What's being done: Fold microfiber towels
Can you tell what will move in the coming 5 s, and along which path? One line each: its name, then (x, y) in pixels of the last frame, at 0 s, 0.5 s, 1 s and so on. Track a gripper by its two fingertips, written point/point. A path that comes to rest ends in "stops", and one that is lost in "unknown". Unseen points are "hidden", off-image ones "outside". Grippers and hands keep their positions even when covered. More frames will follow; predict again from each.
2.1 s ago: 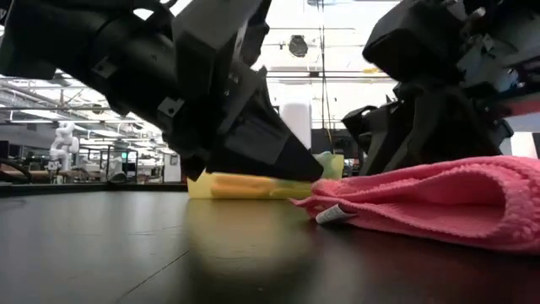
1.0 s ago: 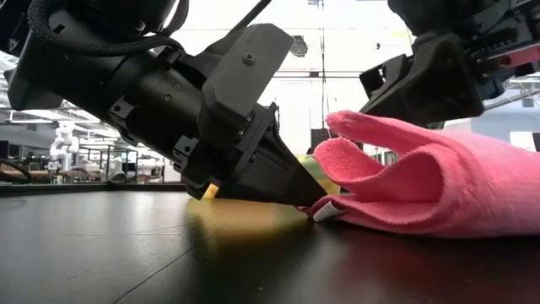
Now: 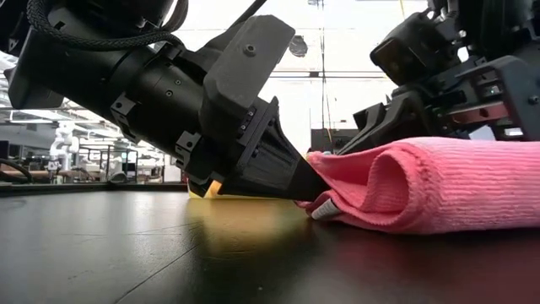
pink microfiber towel: (440, 185) (439, 190) (439, 193) (437, 194) (434, 196) (431, 196) (429, 197) (424, 207) (419, 219) (418, 214) (414, 208)
left gripper: (326, 195)/(327, 189) (298, 176)/(300, 171) (300, 175)/(303, 169) (337, 173)/(340, 166) (352, 151)/(353, 145) (357, 160)/(360, 154) (363, 170)/(366, 163) (355, 183)/(358, 177) (344, 198)/(347, 192) (338, 188)/(340, 182) (315, 196)/(317, 190)
right gripper: (336, 161)/(331, 159) (350, 138)/(344, 132) (382, 143)/(373, 137) (415, 163)/(405, 158) (413, 150)/(408, 144) (422, 157)/(414, 150) (430, 163)/(421, 156) (440, 187)/(419, 179) (449, 216)/(416, 207) (408, 151)/(394, 141) (403, 177)/(395, 170)

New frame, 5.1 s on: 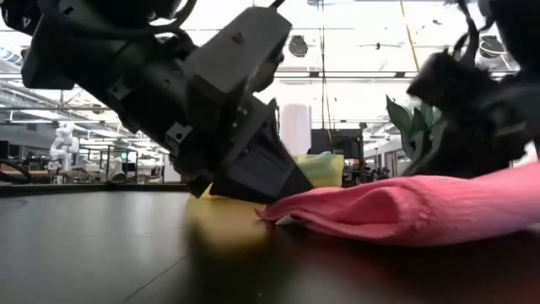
pink microfiber towel: (413, 207) (409, 208) (406, 209) (405, 209) (411, 206) (401, 195) (390, 184) (384, 178) (384, 180) (384, 182) (387, 185)
left gripper: (310, 199)/(312, 193) (320, 179)/(322, 173) (312, 188)/(315, 182) (303, 192)/(305, 186) (303, 192)/(306, 186) (301, 190)/(304, 184) (299, 189)/(302, 181) (294, 184)/(298, 176) (286, 175)/(289, 167) (277, 165)/(280, 158) (298, 180)/(302, 171)
right gripper: (405, 187)/(397, 182) (463, 141)/(450, 135) (502, 132)/(481, 122) (503, 225)/(453, 182) (525, 196)/(509, 176) (471, 184)/(457, 169) (416, 171)/(406, 161) (385, 167)/(376, 160) (389, 174)/(379, 167) (392, 181)/(382, 174) (392, 183)/(382, 176)

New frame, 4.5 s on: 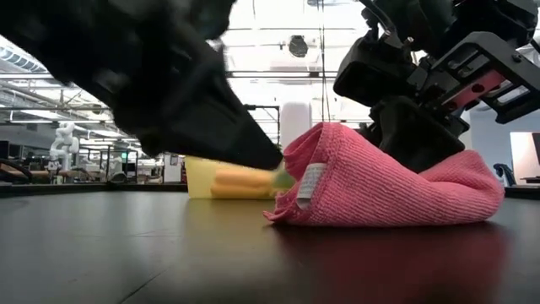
pink microfiber towel: (384, 182) (387, 185) (391, 188) (399, 192) (403, 195) (402, 196) (394, 191) (387, 196) (385, 195) (385, 192) (383, 191)
left gripper: (277, 165)/(280, 158) (298, 180)/(302, 171) (311, 189)/(315, 179) (312, 190)/(316, 180) (313, 190)/(318, 180) (314, 189)/(320, 179) (343, 128)/(348, 119) (334, 155)/(338, 147) (347, 151)/(351, 143) (375, 103)/(384, 91) (392, 64)/(409, 46)
right gripper: (392, 181)/(382, 174) (392, 183)/(382, 176) (388, 184)/(377, 178) (379, 185)/(366, 180) (384, 181)/(371, 176) (413, 168)/(403, 164) (425, 116)/(414, 107) (446, 149)/(432, 141) (456, 148)/(443, 141) (466, 120)/(454, 111) (484, 114)/(472, 104)

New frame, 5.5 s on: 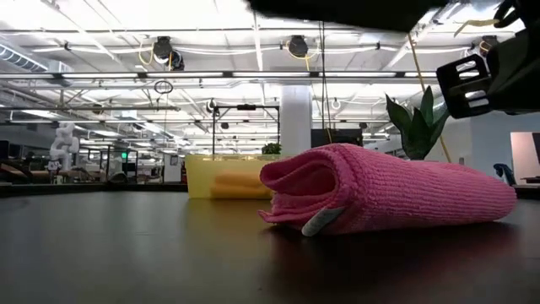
pink microfiber towel: (381, 191) (381, 191) (386, 191) (397, 193) (398, 184) (380, 167) (315, 117) (251, 68) (237, 145) (247, 158) (248, 159)
left gripper: (409, 25)/(435, 2) (321, 159)/(339, 96) (316, 225)/(337, 171) (350, 237)/(356, 179) (362, 227)/(359, 195) (354, 199)/(351, 180) (296, 114)/(297, 103) (237, 30)/(243, 25) (229, 127)/(236, 125) (237, 162)/(247, 161) (245, 158)/(250, 157)
right gripper: (501, 108)/(489, 98) (501, 108)/(489, 98) (501, 108)/(489, 98) (501, 108)/(489, 98) (501, 108)/(489, 98) (503, 108)/(491, 98) (509, 107)/(498, 98) (516, 106)/(505, 99) (517, 113)/(506, 106) stops

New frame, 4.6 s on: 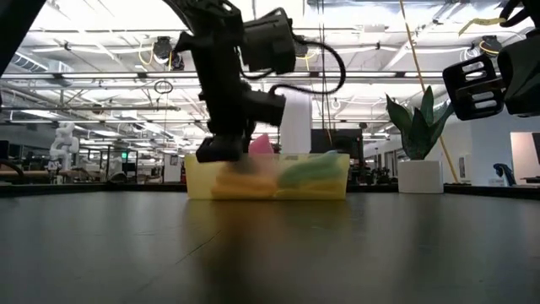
pink microfiber towel: (249, 160) (248, 159) (246, 159) (246, 158) (244, 163) (242, 166) (241, 172) (241, 169) (241, 167) (241, 154) (241, 138)
left gripper: (239, 169)/(250, 168) (246, 155)/(251, 154) (252, 130)/(260, 128) (256, 142)/(263, 140) (256, 149)/(262, 148) (249, 149)/(255, 149) (237, 167)/(245, 166) (244, 164)/(255, 161) (237, 166)/(247, 165) (241, 126)/(247, 124) (240, 98)/(245, 95)
right gripper: (517, 112)/(506, 105) (517, 112)/(506, 105) (520, 120)/(509, 112) (520, 120)/(509, 112) (526, 123)/(515, 116) (530, 125)/(520, 118) (530, 125)/(520, 118) (530, 125)/(520, 118) (531, 131)/(520, 123) (537, 89)/(528, 81) (506, 70)/(495, 63)

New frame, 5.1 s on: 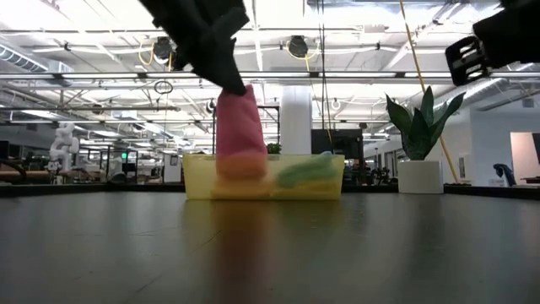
pink microfiber towel: (240, 135) (244, 147) (248, 159) (248, 164) (246, 166) stops
left gripper: (240, 94)/(245, 90) (239, 111)/(249, 106) (239, 128)/(254, 123) (253, 148)/(265, 143) (250, 159)/(262, 155) (258, 154)/(269, 145) (252, 166)/(269, 159) (246, 160)/(269, 152) (239, 164)/(262, 157) (246, 167)/(265, 160) (241, 132)/(257, 124)
right gripper: (498, 68)/(487, 62) (491, 72)/(480, 66) (483, 77)/(473, 71) (487, 93)/(477, 86) (487, 94)/(477, 87) (487, 93)/(477, 86) (486, 91)/(476, 84) (486, 91)/(476, 84) (486, 91)/(476, 84) (486, 91)/(476, 84) (484, 83)/(474, 76)

